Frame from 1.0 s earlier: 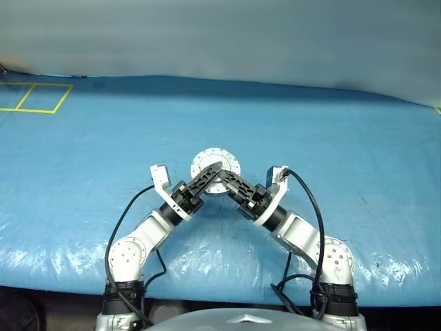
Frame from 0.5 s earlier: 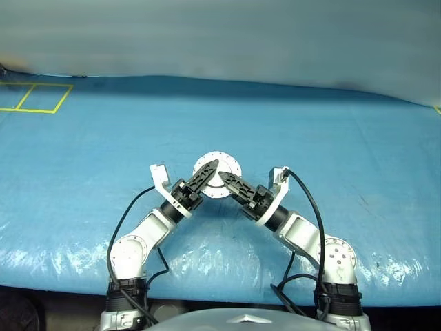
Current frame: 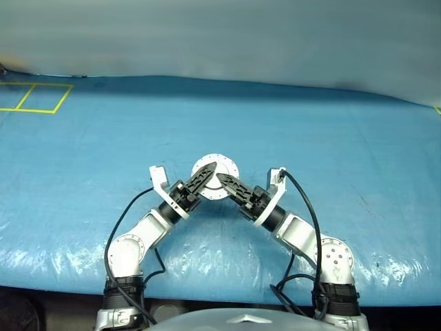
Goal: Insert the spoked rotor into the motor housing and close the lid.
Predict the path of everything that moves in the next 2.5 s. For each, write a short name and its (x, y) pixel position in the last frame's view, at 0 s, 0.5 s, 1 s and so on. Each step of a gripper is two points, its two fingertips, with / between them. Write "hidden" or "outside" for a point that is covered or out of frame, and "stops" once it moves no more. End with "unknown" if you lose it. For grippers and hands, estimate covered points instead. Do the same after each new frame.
round silver motor housing: (215, 177) (213, 174) (212, 171) (168, 152) (160, 164) (157, 170)
left gripper: (216, 162)/(214, 173) (214, 160)/(211, 171) (213, 156)/(210, 168) (166, 137)/(167, 149) (160, 148)/(159, 160) (139, 153)/(126, 166)
right gripper: (216, 173)/(218, 183) (215, 170)/(217, 182) (214, 166)/(216, 181) (215, 160)/(216, 172) (215, 163)/(217, 169) (212, 167)/(214, 171)

